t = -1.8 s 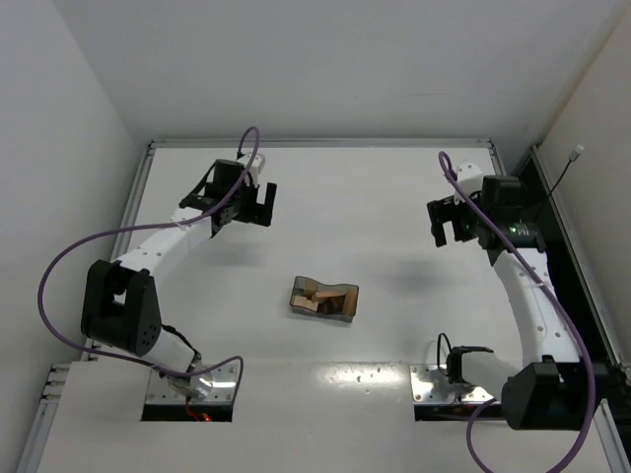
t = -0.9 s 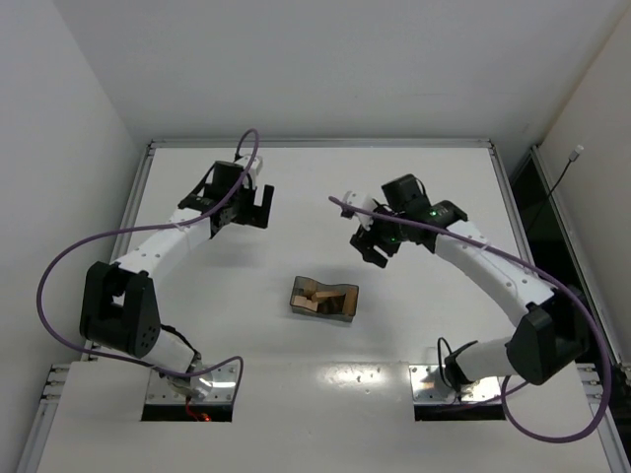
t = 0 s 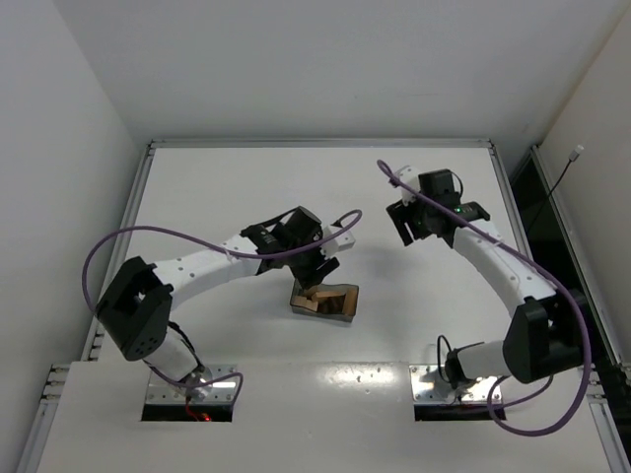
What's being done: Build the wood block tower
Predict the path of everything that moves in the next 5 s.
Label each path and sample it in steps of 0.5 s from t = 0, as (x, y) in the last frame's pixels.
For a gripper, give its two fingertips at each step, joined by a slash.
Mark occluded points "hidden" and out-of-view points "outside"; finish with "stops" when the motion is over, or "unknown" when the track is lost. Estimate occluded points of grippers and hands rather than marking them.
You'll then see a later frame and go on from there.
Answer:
smoky transparent plastic bin: (323, 299) (323, 299) (324, 297) (325, 276) (300, 244) (285, 227) (288, 228) (292, 220) (286, 204) (292, 197) (242, 188)
thick light wood block: (350, 302) (350, 302) (350, 299) (346, 265) (319, 234) (302, 219) (305, 223) (322, 238) (347, 258) (376, 269) (384, 273)
long light wood plank: (330, 294) (330, 294) (330, 292) (326, 274) hidden hidden hidden hidden (340, 258) stops
long light wood plank: (305, 304) (305, 304) (305, 302) (305, 281) (287, 253) (276, 236) (280, 236) (287, 237) hidden (327, 223) (327, 223)
small light wood cube: (315, 298) (315, 298) (316, 297) (323, 288) hidden hidden hidden hidden hidden (313, 245) (313, 245)
small light wood cube: (307, 294) (307, 294) (307, 294) (312, 294) hidden hidden hidden hidden hidden (314, 230) (314, 230)
dark brown wood block: (330, 306) (330, 306) (331, 304) (337, 279) hidden hidden hidden hidden hidden (331, 236) (331, 236)
small dark wood cube: hidden hidden hidden hidden hidden (292, 209) (298, 212) (308, 215) hidden (277, 248) (277, 248)
robot's left gripper: (314, 268)/(321, 282) (323, 276)/(328, 289) (325, 280)/(328, 288) (318, 266)/(318, 266) (287, 218)/(287, 218) (283, 223)/(283, 223) (292, 217)/(292, 217) (294, 212)/(294, 212) (286, 200)/(286, 200) (290, 173)/(290, 173) (236, 182)/(236, 182)
robot's right gripper: (401, 233)/(419, 222) (422, 228)/(442, 222) (421, 231)/(441, 225) (422, 231)/(442, 226) (423, 229)/(443, 223) (428, 229)/(448, 225) (428, 232)/(448, 227) (427, 232)/(447, 227) (424, 234)/(444, 229) stops

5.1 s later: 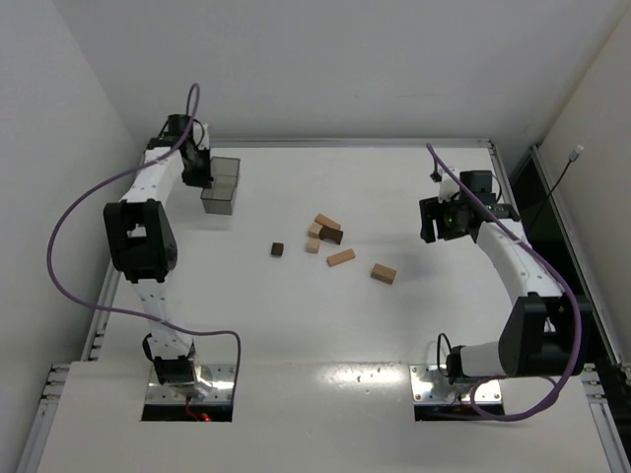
smoky transparent plastic bin: (221, 185) (225, 193) (210, 190) (197, 187) stops
robot's left gripper: (215, 186)/(215, 186) (227, 193)/(227, 193) (193, 185)/(193, 185) (177, 195)/(199, 193) (178, 186)/(205, 181) (248, 148)/(257, 151) (304, 186)/(311, 190) (323, 217)/(336, 229) (321, 214)/(337, 229) (325, 209)/(342, 225) (325, 208)/(347, 223)

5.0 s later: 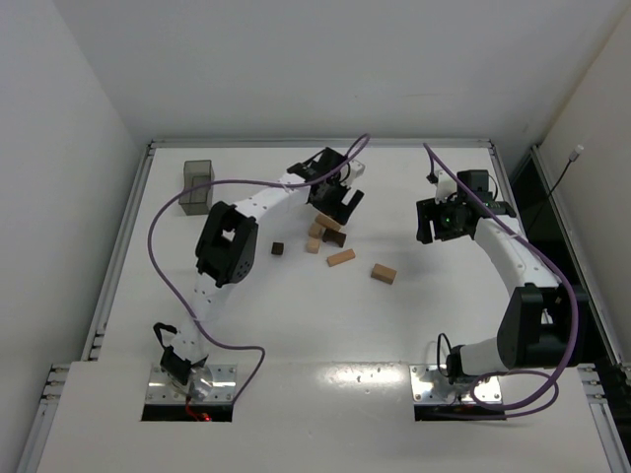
long light wood plank: (327, 223) (327, 224) (328, 225) (328, 224) hidden hidden (323, 260) hidden hidden (332, 260) (332, 260)
small light wood cube: (313, 245) (313, 245) (313, 245) (311, 247) (301, 259) (293, 277) stops
small light wood cube: (315, 231) (315, 231) (315, 231) (314, 233) (307, 251) (308, 280) stops
dark brown wood block: (334, 237) (334, 237) (334, 237) (333, 240) (322, 263) (320, 292) stops
robot's left gripper: (326, 208)/(348, 223) (322, 214)/(347, 227) (320, 218)/(346, 231) (324, 221)/(343, 230) (313, 245)/(331, 256) (316, 275)/(334, 289) (320, 256)/(334, 271) (323, 259)/(335, 275) (332, 257)/(344, 273) (331, 252)/(347, 274) (324, 234)/(345, 253)

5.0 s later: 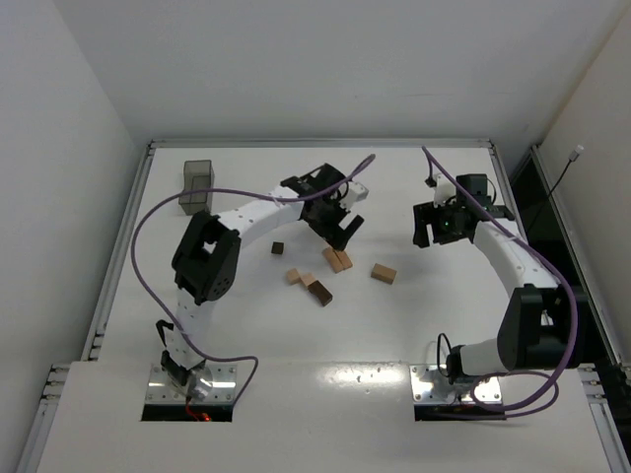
long light wood plank: (332, 260) (332, 260) (332, 260) (332, 260) (332, 260) (326, 250) stops
robot's left gripper: (324, 230)/(345, 249) (281, 182)/(311, 192) (236, 181)/(268, 182) (236, 182)/(268, 182) (233, 185)/(264, 184) (235, 188)/(266, 187) (236, 193)/(267, 191) (236, 194)/(266, 192) (236, 193)/(266, 191) (247, 236)/(274, 244) (285, 271)/(299, 290)
robot's right gripper: (414, 241)/(434, 235) (368, 244)/(388, 233) (330, 267)/(355, 253) (321, 265)/(347, 253) (327, 267)/(346, 259) (323, 255)/(335, 253) (324, 250)/(337, 250) (323, 250)/(339, 250) (317, 253)/(343, 251) (342, 229)/(371, 207) (407, 235)/(437, 217)

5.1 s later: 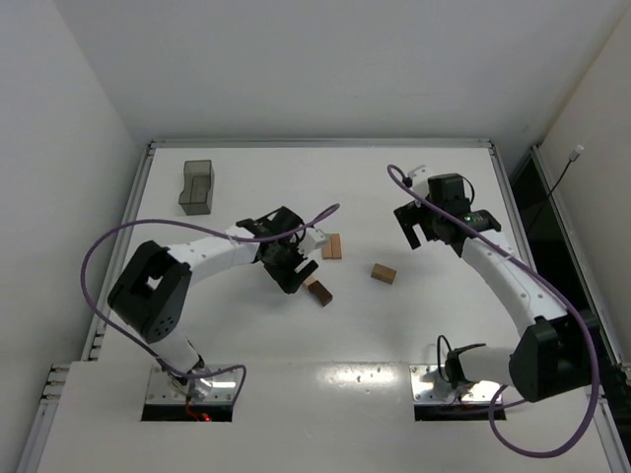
small light wood cube: hidden hidden hidden (303, 249) (315, 241) (322, 241) (331, 239) stops
robot's left gripper: (282, 273)/(296, 291) (288, 268)/(299, 284) (294, 270)/(298, 275) (306, 244)/(313, 247) (321, 231)/(328, 232) (323, 240)/(330, 240) (334, 237)/(341, 238) (334, 236)/(340, 237) (330, 236)/(337, 236) (320, 234)/(346, 237) (260, 158)/(294, 150)
robot's right gripper: (411, 234)/(442, 217) (410, 237)/(441, 222) (408, 239)/(437, 224) (405, 237)/(435, 225) (406, 236)/(436, 225) (406, 238)/(436, 227) (405, 238)/(435, 227) (406, 238)/(435, 228) (404, 239)/(434, 230) (403, 240)/(432, 230) (382, 260)/(405, 246)

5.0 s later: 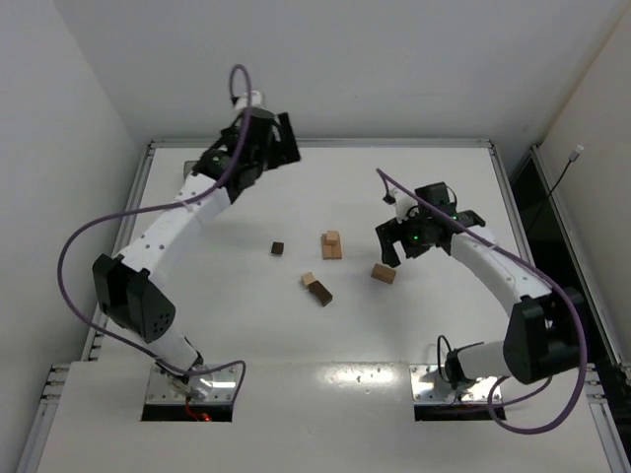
small light wood cube: (308, 280) (308, 280) (308, 280) (311, 274) (320, 261) (335, 245) stops
robot's left gripper: (260, 158)/(294, 150) (187, 194)/(218, 179) (181, 198)/(211, 182) (182, 198)/(212, 182) (184, 198)/(214, 182) (186, 199)/(215, 183) stops
robot's right gripper: (382, 260)/(405, 247) (310, 279)/(331, 261) (296, 287)/(317, 271) (302, 281)/(307, 277) (317, 251)/(323, 248) (332, 246)/(339, 245) stops

